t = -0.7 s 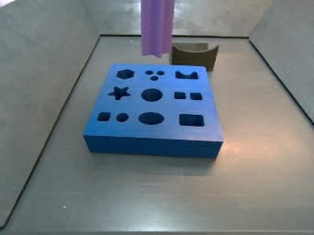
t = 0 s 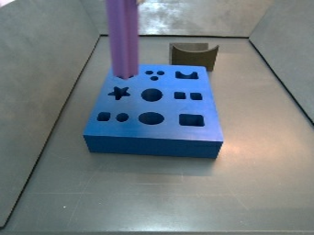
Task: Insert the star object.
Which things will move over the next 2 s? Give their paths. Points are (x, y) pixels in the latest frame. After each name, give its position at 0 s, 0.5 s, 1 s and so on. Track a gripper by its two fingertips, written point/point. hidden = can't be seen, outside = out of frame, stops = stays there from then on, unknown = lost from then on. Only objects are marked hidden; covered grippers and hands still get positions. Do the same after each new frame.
purple star peg: (123, 28) (114, 50) (113, 54) (113, 58) (116, 72)
gripper: (105, 1)/(140, 3) (97, 31)/(128, 34) (98, 38)/(126, 41) (99, 42)/(127, 46) (103, 59)/(129, 63)

